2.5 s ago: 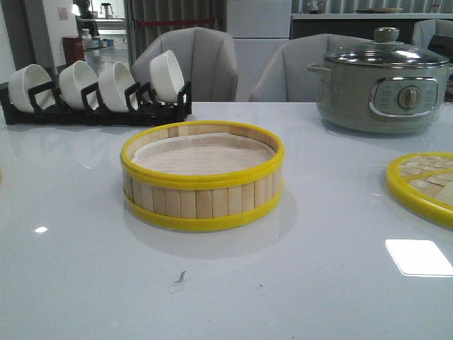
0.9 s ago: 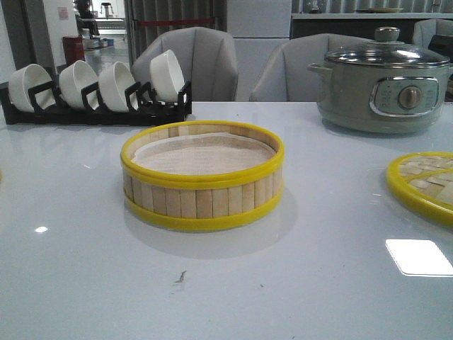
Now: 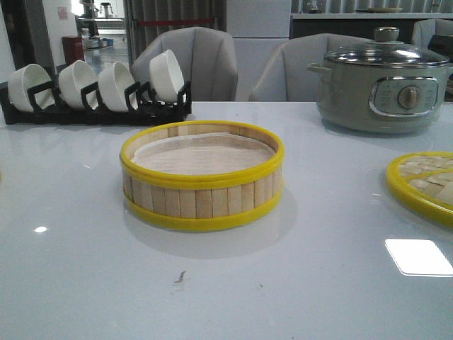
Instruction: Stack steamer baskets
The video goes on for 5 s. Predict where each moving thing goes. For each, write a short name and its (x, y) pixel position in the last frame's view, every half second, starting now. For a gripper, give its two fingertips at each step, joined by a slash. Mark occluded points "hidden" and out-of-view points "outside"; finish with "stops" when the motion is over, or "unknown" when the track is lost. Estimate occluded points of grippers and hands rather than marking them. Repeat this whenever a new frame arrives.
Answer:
bamboo steamer basket with yellow rims: hidden hidden hidden hidden hidden (0, 164) (81, 137) (163, 110) (186, 113) (190, 130) (194, 132)
robot's left gripper: outside outside outside/(7, 140) outside/(22, 176) outside/(13, 176) (1, 167)/(13, 167) (123, 104)/(133, 105) (250, 98)/(261, 100) (268, 106)/(279, 108) (271, 131)/(281, 133) (277, 135)/(287, 137)

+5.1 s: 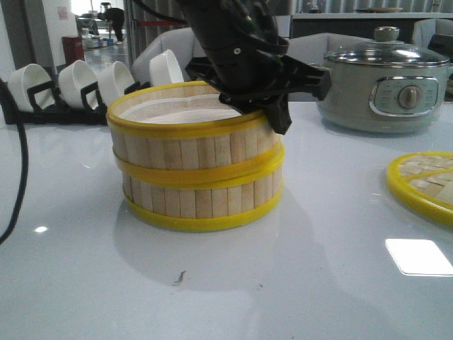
robot's left gripper: (278, 135)/(288, 137) (278, 135)/(289, 137) (278, 135)/(289, 137) (271, 130)/(297, 136) (279, 81)/(306, 84) outside outside outside outside stops

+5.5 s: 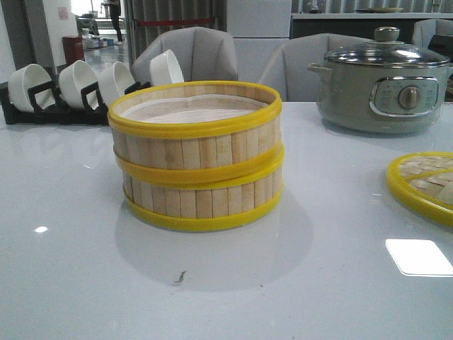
woven steamer lid with yellow rim: (452, 187) (452, 187) (452, 187) (452, 187) (452, 187) (449, 184) (370, 76) (245, 40) (184, 83) (193, 90) (193, 100)
robot's right gripper: outside outside outside outside outside outside outside outside (190, 32)/(206, 31) (193, 34)/(209, 31) (192, 46)/(208, 44)

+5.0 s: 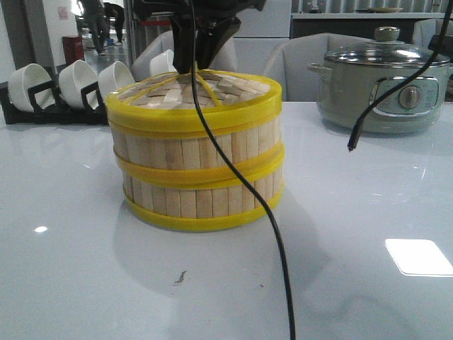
robot's right gripper: (192, 46)/(208, 44) (192, 46)/(208, 44) (188, 19)/(215, 16) outside outside outside outside outside stops

